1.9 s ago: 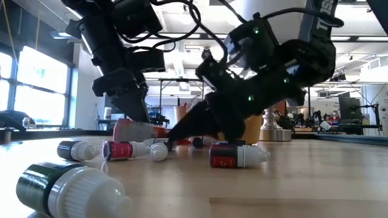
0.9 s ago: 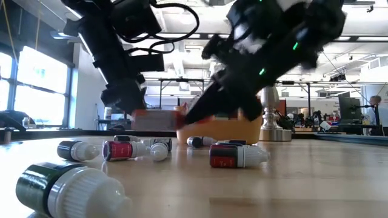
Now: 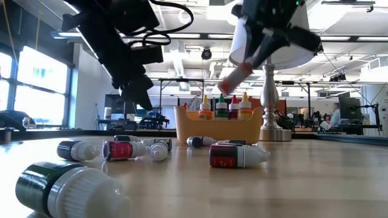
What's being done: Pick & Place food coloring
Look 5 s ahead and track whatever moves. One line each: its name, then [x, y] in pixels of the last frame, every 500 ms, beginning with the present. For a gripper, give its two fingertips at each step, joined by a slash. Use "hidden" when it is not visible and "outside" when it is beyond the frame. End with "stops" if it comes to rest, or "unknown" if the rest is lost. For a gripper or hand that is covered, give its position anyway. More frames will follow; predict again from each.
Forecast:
large red squeeze bottle: [237, 76] [238, 103] [239, 107] [241, 110] [242, 114] stops
small dark blue dropper bottle: [237, 147] [237, 147] [237, 147] [237, 147] [237, 147] [237, 147] [237, 147] [238, 147] [220, 113] hidden hidden
robot's left gripper: [151, 108]/[151, 108] [151, 107]/[151, 107] [151, 107]/[151, 107] [151, 107]/[151, 107] [151, 107]/[151, 107] [152, 85]/[152, 85] [126, 63]/[126, 63] [124, 69]/[124, 69] [124, 70]/[124, 70] [124, 70]/[124, 70] [122, 79]/[122, 77]
robot's right gripper: [252, 67]/[245, 62] [247, 89]/[238, 85] [255, 96]/[245, 94] [259, 98]/[246, 96] [252, 93]/[239, 90] [263, 92]/[253, 86] [220, 102]/[218, 103] [230, 161]/[229, 156] [214, 151]/[214, 149] [197, 104]/[199, 102] [195, 105]/[199, 101]

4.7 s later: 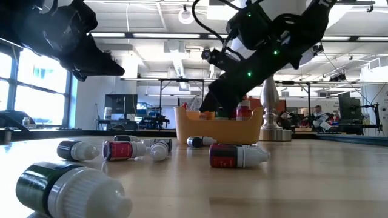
robot's left gripper: [124, 70]/[124, 70] [120, 92]/[120, 90] [120, 121]/[122, 120] [125, 139]/[128, 141] [143, 135]/[144, 135] [198, 95]/[200, 96] [204, 99]/[208, 99] [164, 51]/[164, 49] [111, 102]/[100, 99] [82, 109]/[58, 106] [92, 148]/[70, 152]
robot's right gripper: [200, 110]/[202, 108] [192, 90]/[197, 87] [196, 40]/[200, 42] [199, 41]/[203, 42] [201, 41]/[205, 42] [239, 26]/[241, 28] [245, 44]/[244, 47] [219, 80]/[218, 83] [213, 123]/[212, 124] [209, 120]/[208, 120] [209, 120]/[208, 120]

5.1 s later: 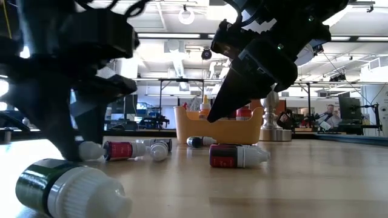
small pink dropper bottle: [125, 150] [137, 149] [149, 148] [153, 148] stops
small dark dropper bottle: [236, 153] [236, 153] [236, 153] [236, 153] [236, 153] [236, 153] [236, 153] [234, 153] [226, 153] [216, 154] [218, 154]
robot's left gripper: [97, 152]/[77, 156] [118, 143]/[114, 143] [192, 81]/[191, 82] [197, 94]/[196, 96] [194, 87]/[195, 89] [197, 87]/[199, 87] [194, 64]/[191, 56] outside [110, 22]/outside [122, 28]/outside [99, 60]/[29, 24]
robot's right gripper: [209, 119]/[207, 119] [210, 120]/[208, 120] [262, 148]/[257, 151] [263, 151]/[257, 152] [226, 117]/[221, 121] [243, 110]/[240, 113] [250, 144]/[244, 140] [245, 145]/[240, 139] [238, 158]/[227, 149] [223, 154]/[214, 149] [221, 141]/[214, 136]

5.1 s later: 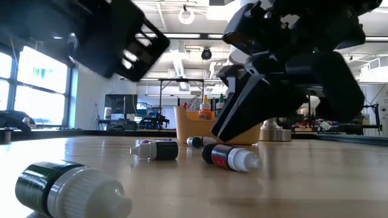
small green dropper bottle: [73, 193] [78, 190] [89, 187] hidden hidden hidden hidden hidden hidden hidden hidden
robot's left gripper: [106, 69]/[35, 34] [111, 181]/[39, 180] [123, 210]/outside [140, 200]/[118, 205] [197, 84]/[196, 87] [202, 101]/[204, 102] [203, 109]/[205, 109] [201, 109]/[204, 109] [201, 100]/[204, 100] [166, 39]/[166, 36] [121, 38]/[120, 36]
robot's right gripper: [220, 138]/[213, 133] [221, 140]/[215, 134] [221, 139]/[216, 135] [221, 139]/[216, 135] [275, 165]/[268, 158] [300, 157]/[291, 148] [284, 139]/[278, 132] [249, 117]/[245, 113] [244, 105]/[239, 111] [207, 64]/[206, 77] [193, 82]/[193, 88]

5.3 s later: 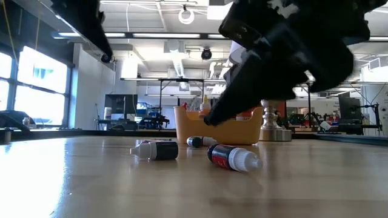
small red dropper bottle: [236, 159] [236, 159] [235, 158] [234, 158] [233, 158] [232, 158] [232, 158] [232, 158] [236, 158] [251, 158] [271, 156]
small dark dropper bottle: [224, 154] [224, 154] [220, 153] [215, 152] [206, 150] hidden hidden hidden hidden hidden hidden
robot's left gripper: [111, 54]/[110, 53] [117, 53]/[116, 51] [118, 53]/[117, 51] [116, 54]/[115, 52] [116, 54]/[115, 52] [117, 54]/[116, 52] [119, 53]/[119, 51] [120, 52]/[119, 51] [125, 48]/[125, 46] [128, 45]/[128, 41] [129, 45]/[128, 42]
robot's right gripper: [209, 120]/[205, 120] [230, 128]/[206, 128] [232, 142]/[202, 137] [228, 182]/[202, 175] [199, 166]/[192, 164] [184, 86]/[183, 85] [200, 109]/[201, 106] [188, 68]/[184, 70] [220, 96]/[201, 96] outside/[205, 205] [203, 131]/[190, 119]

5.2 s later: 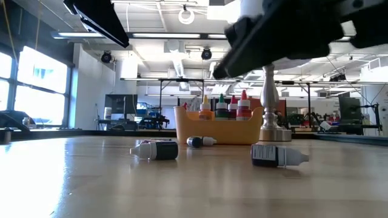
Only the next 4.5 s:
small red dropper bottle: [279, 156] [279, 156] [276, 156] [255, 153] [220, 101] hidden hidden hidden hidden hidden
robot's left gripper: [129, 45]/[128, 41] [129, 44]/[129, 41] [131, 42]/[131, 38] [132, 41]/[131, 38] [132, 41]/[132, 38] [130, 42]/[130, 38] [144, 61]/[142, 53] [154, 122]/[152, 123] [159, 138]/[158, 139] [161, 152]/[161, 154]
robot's right gripper: [224, 77]/[212, 77] [262, 129]/[250, 120] [277, 176]/[265, 165] [248, 175]/[242, 167] [198, 83]/[199, 80] [194, 106]/[195, 102] [193, 79]/[196, 75] [205, 35]/[202, 36] [203, 17]/[200, 15] [210, 5]/[208, 4]

